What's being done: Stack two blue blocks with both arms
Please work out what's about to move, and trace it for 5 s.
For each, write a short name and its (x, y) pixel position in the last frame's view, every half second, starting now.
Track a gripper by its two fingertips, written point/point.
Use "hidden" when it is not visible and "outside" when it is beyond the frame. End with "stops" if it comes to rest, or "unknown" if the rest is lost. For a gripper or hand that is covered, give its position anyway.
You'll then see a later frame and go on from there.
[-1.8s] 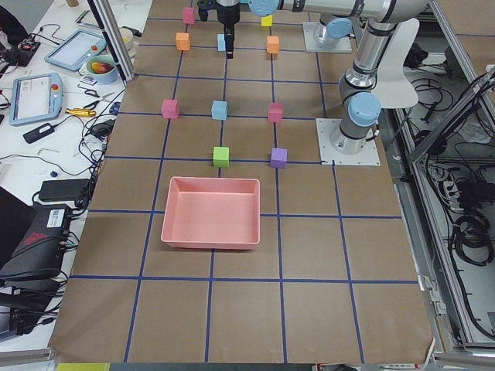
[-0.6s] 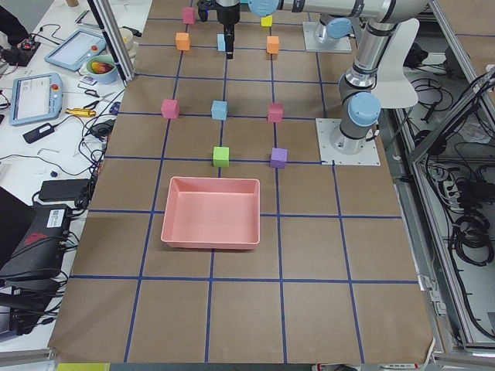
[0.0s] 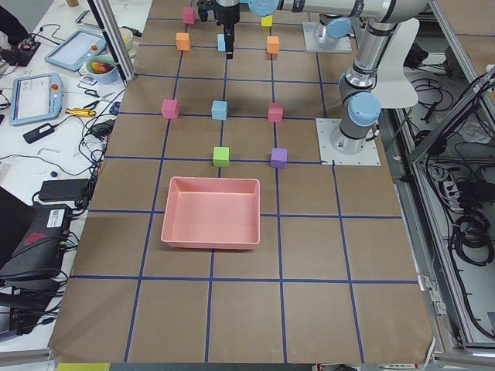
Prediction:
light blue block: (224, 43) (224, 43) (224, 43) (223, 43) (220, 45) (212, 53) (205, 60) (203, 63) (203, 67) (203, 70) (203, 71)
robot's right gripper: (220, 23)/(221, 12) (222, 37)/(222, 27) (224, 42)/(224, 32) (224, 43)/(224, 36) (215, 38)/(216, 33) (205, 46)/(206, 41) (203, 62)/(205, 57) (203, 67)/(205, 62) (202, 70)/(204, 65) stops

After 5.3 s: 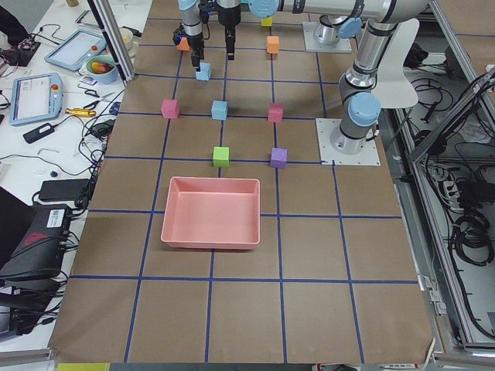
light blue block: (220, 110) (220, 110) (220, 110) (220, 110) (219, 109) (216, 106) (213, 103) (209, 92) (204, 74) (199, 57) (201, 58)
robot's left gripper: (231, 60)/(231, 44) (230, 63)/(231, 48) (226, 81)/(226, 66) (223, 102)/(224, 88) (219, 112)/(220, 98) (219, 116)/(221, 102) (217, 112)/(218, 104) (207, 89)/(209, 82) (203, 67)/(204, 59) (199, 58)/(200, 51) (201, 59)/(202, 53)
robot's right gripper: (199, 70)/(203, 59) (197, 47)/(201, 36) (202, 9)/outside outside outside outside stops

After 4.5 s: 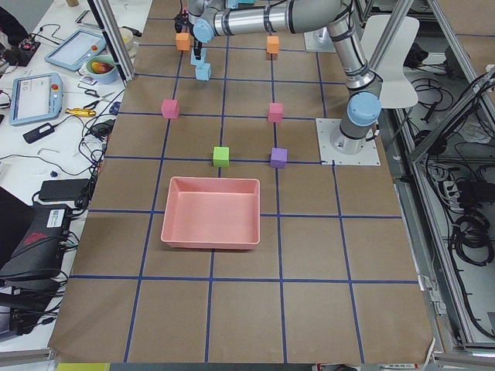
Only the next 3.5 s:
robot's left gripper: (199, 58)/(200, 51) (201, 59)/(202, 53) (203, 61)/(204, 53) (203, 62)/(205, 49) (205, 50)/(206, 37) (224, 38)/(223, 22) (239, 48)/(238, 32) (228, 57)/(227, 41)

